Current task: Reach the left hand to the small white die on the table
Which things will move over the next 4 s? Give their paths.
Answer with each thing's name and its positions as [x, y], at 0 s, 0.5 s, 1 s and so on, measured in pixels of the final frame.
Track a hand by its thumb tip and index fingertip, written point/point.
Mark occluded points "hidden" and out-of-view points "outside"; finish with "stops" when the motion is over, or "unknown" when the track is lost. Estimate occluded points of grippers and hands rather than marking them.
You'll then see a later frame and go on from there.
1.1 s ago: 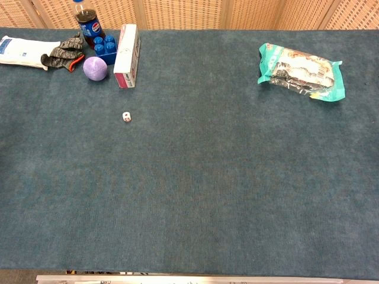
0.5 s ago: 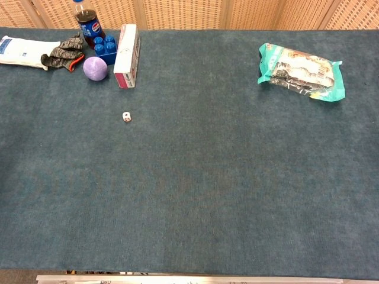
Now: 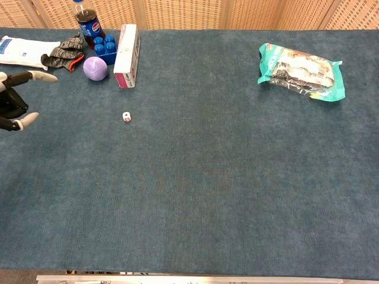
small white die: [127, 117] [127, 117] [127, 117] [127, 116] [125, 113] [123, 107] [122, 104] stops
left robot hand: [38, 114]/[57, 80] [81, 127]/[106, 104] [110, 138]/[133, 121] [112, 139]/[134, 123] [107, 134]/[128, 119] [102, 124]/[122, 108] [96, 115]/[114, 97] [71, 109]/[85, 84] [43, 104]/[53, 69]

